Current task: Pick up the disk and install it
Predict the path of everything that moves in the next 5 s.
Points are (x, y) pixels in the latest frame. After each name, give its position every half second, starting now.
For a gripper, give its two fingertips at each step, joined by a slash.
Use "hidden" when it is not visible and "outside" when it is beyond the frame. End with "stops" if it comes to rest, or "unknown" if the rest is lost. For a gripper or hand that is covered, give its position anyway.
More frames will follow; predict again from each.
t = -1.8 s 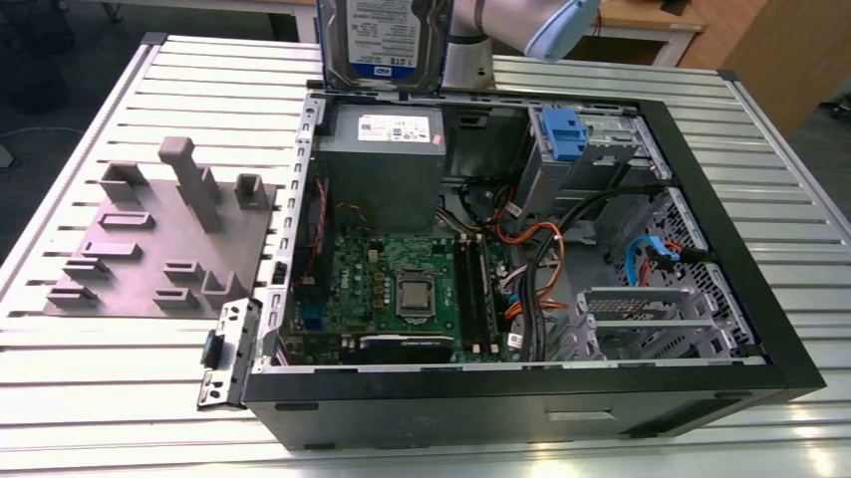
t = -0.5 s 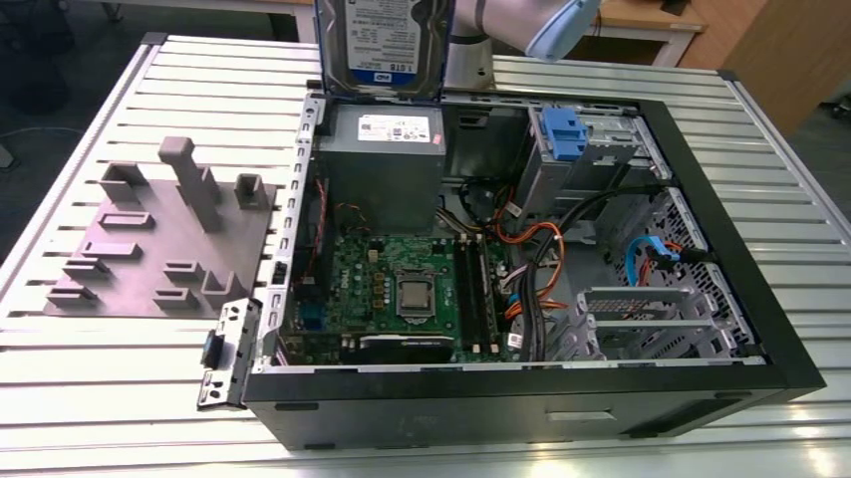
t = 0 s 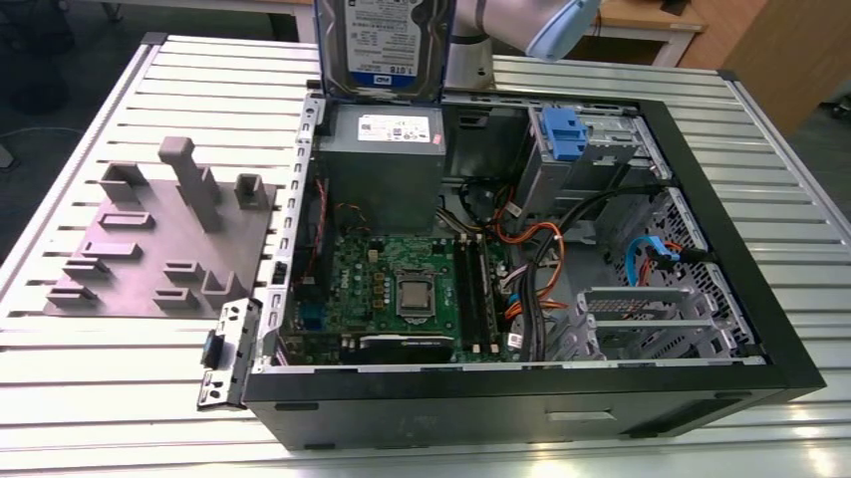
hard disk in blue caddy: (383, 25) (384, 27) (385, 29) (386, 31) (386, 31) (386, 32) (388, 34) (394, 36) (400, 38) (406, 41) (412, 44)
gripper: outside outside outside outside outside outside outside outside outside outside outside/(368, 2)

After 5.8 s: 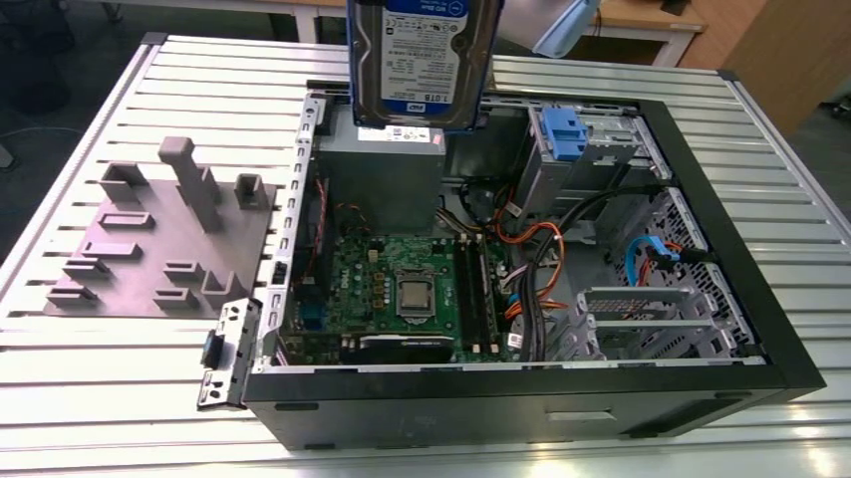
hard disk in blue caddy: (422, 49) (425, 51) (427, 52) (427, 53) (427, 53) (427, 53) (428, 57) (428, 61) stops
gripper: outside/(376, 3) outside/(379, 4) outside/(381, 6) outside/(381, 6) outside/(381, 6) outside/(381, 6) outside/(381, 9) outside/(381, 17) stops

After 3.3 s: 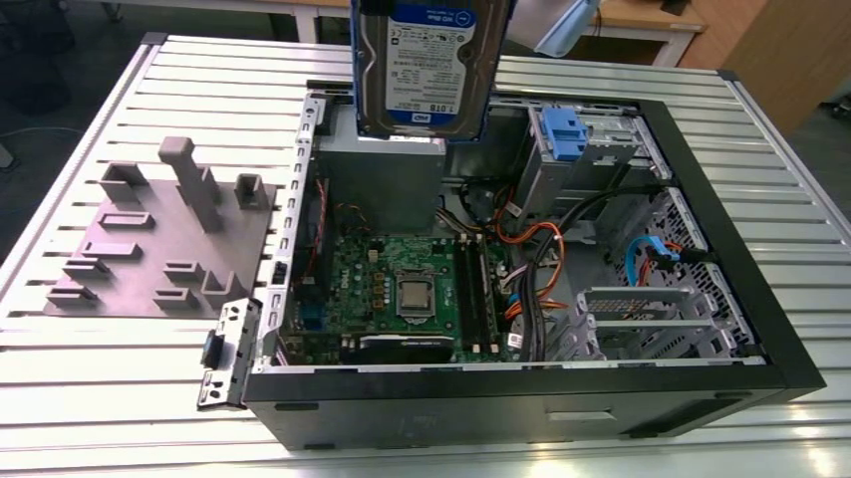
hard disk in blue caddy: (428, 60) (428, 62) (429, 64) (429, 66) (429, 68) (433, 69) (438, 70) (444, 71) (449, 72) (450, 76) (451, 81)
gripper: outside/(381, 13) (383, 1)/(380, 20) (383, 3)/(380, 23) (383, 3)/(380, 23) (383, 3)/(380, 23) (388, 4)/(386, 24) (399, 4)/(398, 24) (403, 5)/(401, 25) (403, 8)/(401, 28) (403, 18)/(402, 40) (403, 23)/(402, 45)

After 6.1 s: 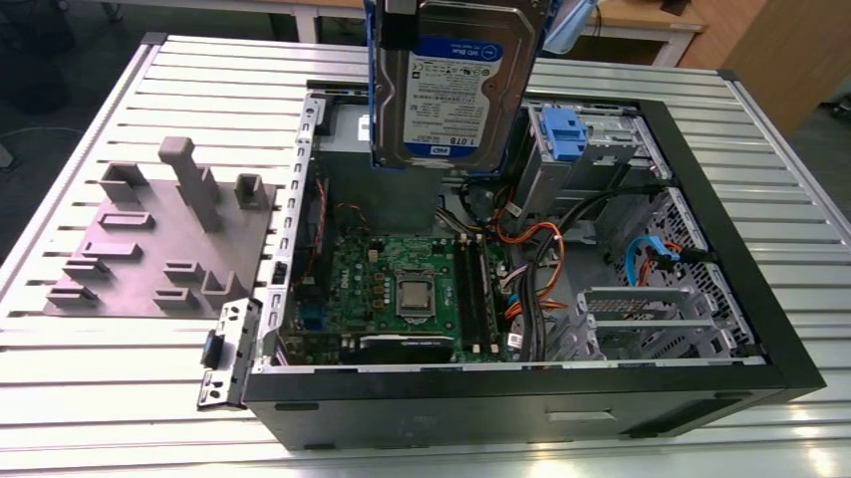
hard disk in blue caddy: (452, 90) (452, 92) (453, 96) (456, 104) (475, 107) (488, 109) (490, 111) (493, 113) (496, 114) (499, 116) (510, 129)
gripper: (403, 25)/(402, 47) (403, 25)/(402, 47) (403, 30)/(402, 53) (406, 37)/(404, 61) (429, 42)/(429, 65) (445, 44)/(446, 68) (448, 44)/(449, 68) (448, 44)/(449, 68) (448, 45)/(450, 69) (450, 55)/(451, 80) (453, 72)/(455, 99)

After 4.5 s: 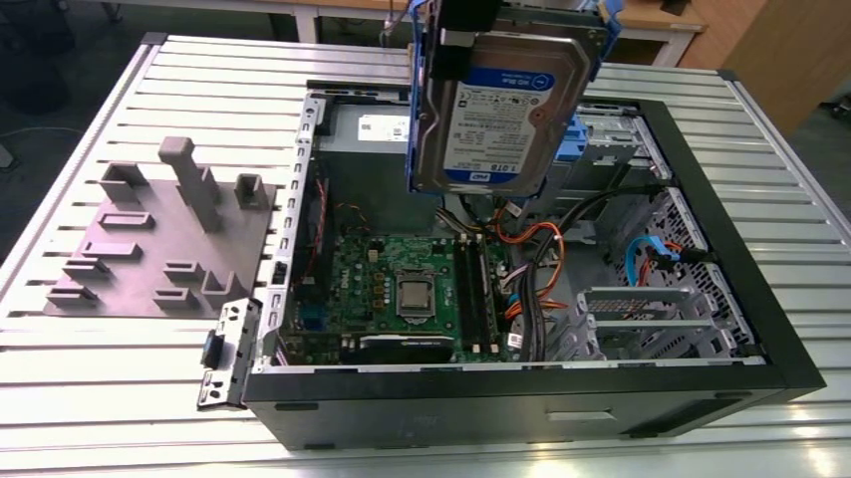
hard disk in blue caddy: (499, 116) (510, 129) (522, 142) (534, 151) (547, 157) (553, 173) (567, 187) (582, 199) (597, 209) (609, 219) (622, 226)
gripper: (450, 55)/(451, 80) (453, 72)/(455, 99) (469, 82)/(471, 109) (493, 87)/(497, 115) (498, 96)/(503, 124) (503, 113)/(507, 143) (514, 130)/(520, 161) (544, 140)/(552, 171) (554, 153)/(562, 184) (560, 167)/(568, 198) (582, 174)/(591, 205)

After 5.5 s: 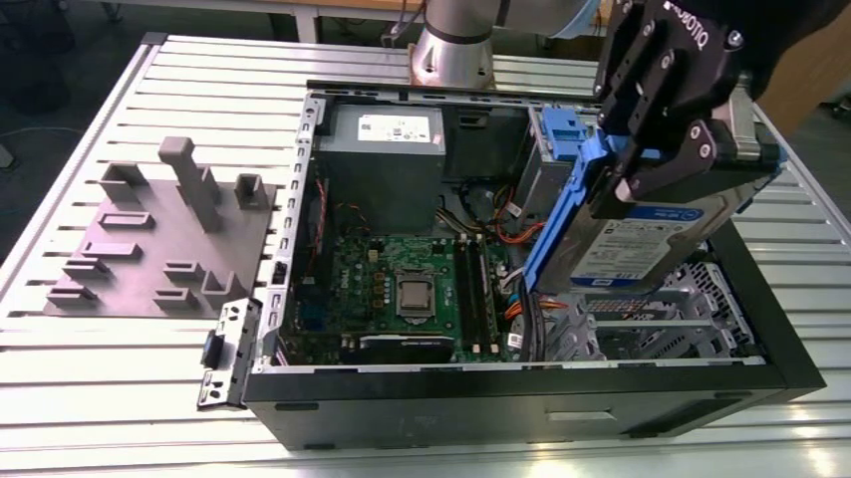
hard disk in blue caddy: (638, 230) (643, 235) (647, 238) (661, 241) (676, 243) (684, 244) (690, 246) (695, 247) (699, 250) stops
gripper: (597, 178)/(608, 210) (605, 185)/(616, 218) (606, 186)/(617, 218) (627, 189)/(638, 221) (642, 192)/(655, 224) (650, 193)/(664, 226) (656, 196)/(670, 228) (664, 199)/(678, 231) (671, 202)/(685, 233) stops

